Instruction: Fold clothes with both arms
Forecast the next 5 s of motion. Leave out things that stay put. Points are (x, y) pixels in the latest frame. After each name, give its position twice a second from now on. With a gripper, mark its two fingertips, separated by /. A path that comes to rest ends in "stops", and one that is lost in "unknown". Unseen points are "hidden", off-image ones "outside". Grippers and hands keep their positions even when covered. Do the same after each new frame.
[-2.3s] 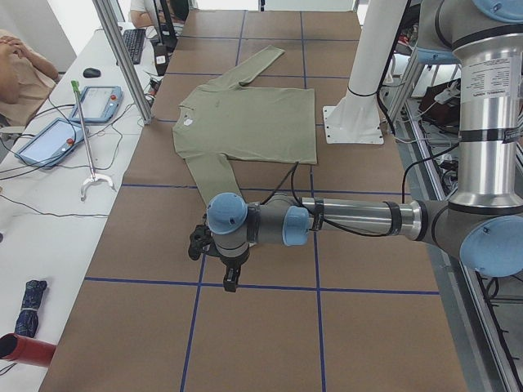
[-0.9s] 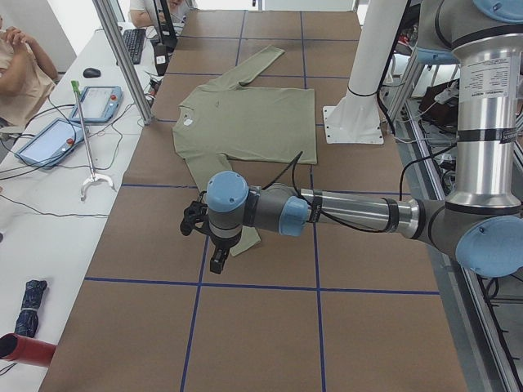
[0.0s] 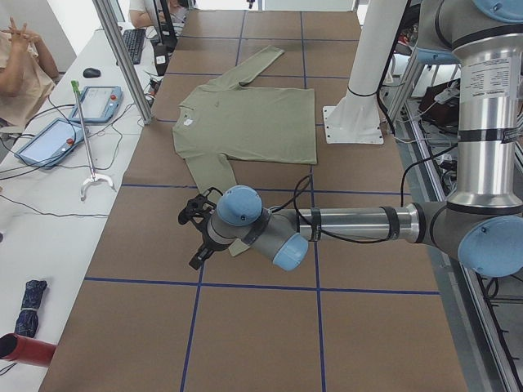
robot's right gripper: (250, 11)/(248, 5) (256, 29)/(256, 25) (268, 42)/(270, 38) (268, 47)/(269, 43) (266, 49)/(268, 45) (267, 49)/(268, 46) (268, 50)/(269, 46) (268, 50)/(269, 46) (268, 49)/(269, 48) (265, 46)/(265, 46) (256, 32)/(256, 32)

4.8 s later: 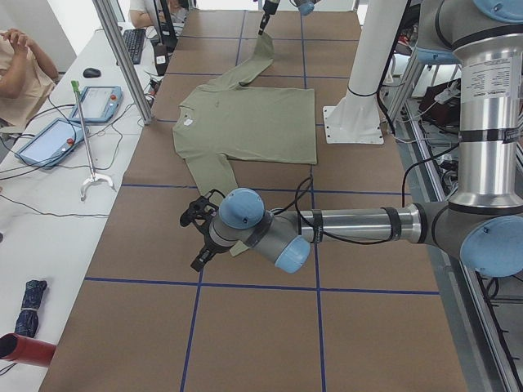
robot's left gripper: (199, 264)/(219, 241) (199, 263)/(219, 241) (199, 264)/(219, 241) (200, 265)/(219, 242) (202, 268)/(221, 244) (205, 271)/(224, 247) (205, 272)/(224, 248) (206, 271)/(225, 247) (202, 266)/(222, 243) (196, 250)/(217, 230) (204, 238)/(221, 218)
robot's right gripper: (260, 37)/(260, 36) (242, 29)/(242, 28) (221, 36)/(221, 36) (200, 64)/(200, 64) (202, 92)/(203, 92) (212, 111)/(212, 111) (201, 110)/(202, 109) (197, 112)/(199, 109) (193, 114)/(202, 103) (192, 92)/(200, 82) (208, 44)/(209, 35)

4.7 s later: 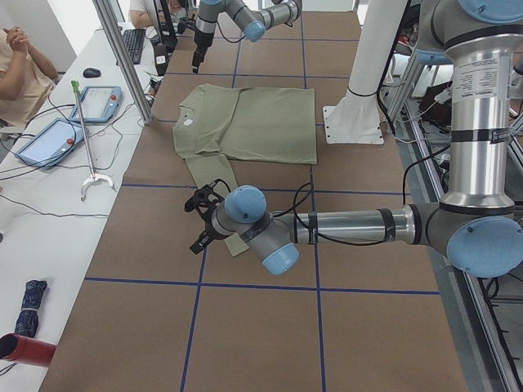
olive green long-sleeve shirt: (240, 137) (240, 137) (240, 137) (240, 137) (240, 137) (240, 137) (240, 136) (241, 133) (241, 130) (242, 127) (244, 123)
robot's left gripper: (197, 245)/(217, 225) (213, 238)/(229, 219) (236, 242)/(252, 226) (247, 246)/(262, 232) (250, 246)/(263, 234) (255, 242)/(258, 240) (247, 232)/(248, 232) (205, 193)/(205, 193) (187, 138)/(188, 138) (193, 94)/(193, 94) (218, 78)/(218, 78)
robot's right gripper: (195, 74)/(201, 64) (218, 28)/(218, 21) (243, 12)/(241, 4) (248, 10)/(246, 2) stops

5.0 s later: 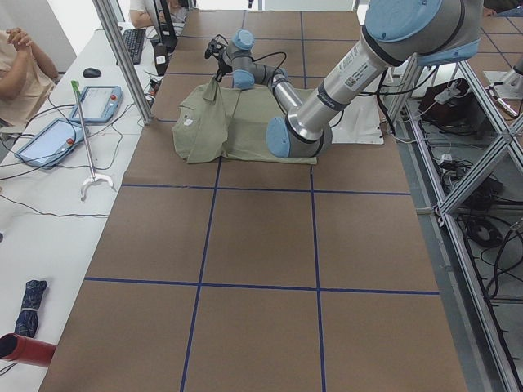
robot's left gripper: (217, 79)/(217, 79) (235, 74)/(235, 74) (236, 80)/(240, 75) (223, 91)/(233, 79) (208, 112)/(222, 101) (198, 130)/(215, 118) (199, 137)/(215, 125) (200, 141)/(216, 128) stops
robot's right gripper: (250, 10)/(248, 3) (250, 10)/(248, 3) (249, 10)/(248, 2) (244, 13)/(240, 6) (235, 39)/(231, 31) (226, 73)/(224, 62) (225, 97)/(223, 85) (229, 104)/(227, 96) (232, 106)/(231, 98) (234, 107)/(233, 100) (234, 106)/(233, 101)

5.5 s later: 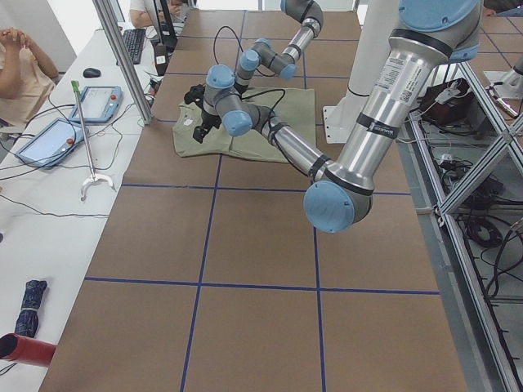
robot's left gripper: (200, 142)/(216, 129) (201, 144)/(216, 131) (201, 144)/(216, 132) (201, 145)/(217, 132) (201, 145)/(216, 132) (201, 145)/(216, 132) (201, 145)/(216, 132) (201, 144)/(216, 130) (205, 143)/(218, 129) (237, 147)/(245, 130) (272, 152)/(273, 135)
robot's right gripper: (234, 104)/(233, 103) (234, 105)/(233, 103) (233, 105)/(233, 103) (233, 103)/(233, 103) (230, 95)/(230, 95) (232, 85)/(232, 85) (233, 85)/(232, 84) (233, 86)/(231, 76) (241, 79)/(238, 67) (261, 78)/(261, 70) (285, 79)/(288, 73)

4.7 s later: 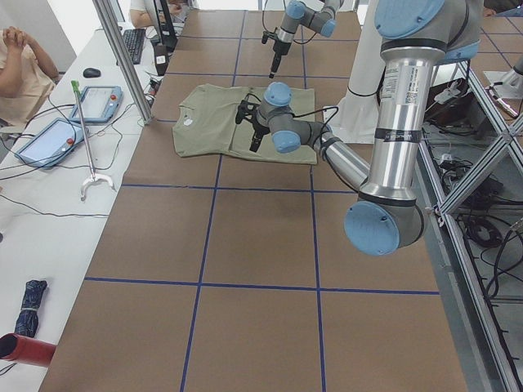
robot's left gripper: (251, 149)/(258, 131) (285, 153)/(284, 140) (308, 162)/(305, 150) (313, 165)/(311, 153) (314, 165)/(311, 154) (314, 163)/(311, 152) (314, 164)/(311, 153) (314, 164)/(312, 154) (314, 158)/(314, 158) (315, 146)/(315, 146) (316, 141)/(315, 140)
robot's right gripper: (271, 79)/(272, 72) (292, 78)/(295, 73) (299, 80)/(302, 75) (300, 80)/(303, 76) (300, 80)/(303, 76) (300, 80)/(303, 76) (300, 81)/(303, 76) (300, 81)/(303, 76) (302, 85)/(305, 80) (306, 87)/(310, 83) (308, 89)/(312, 85)

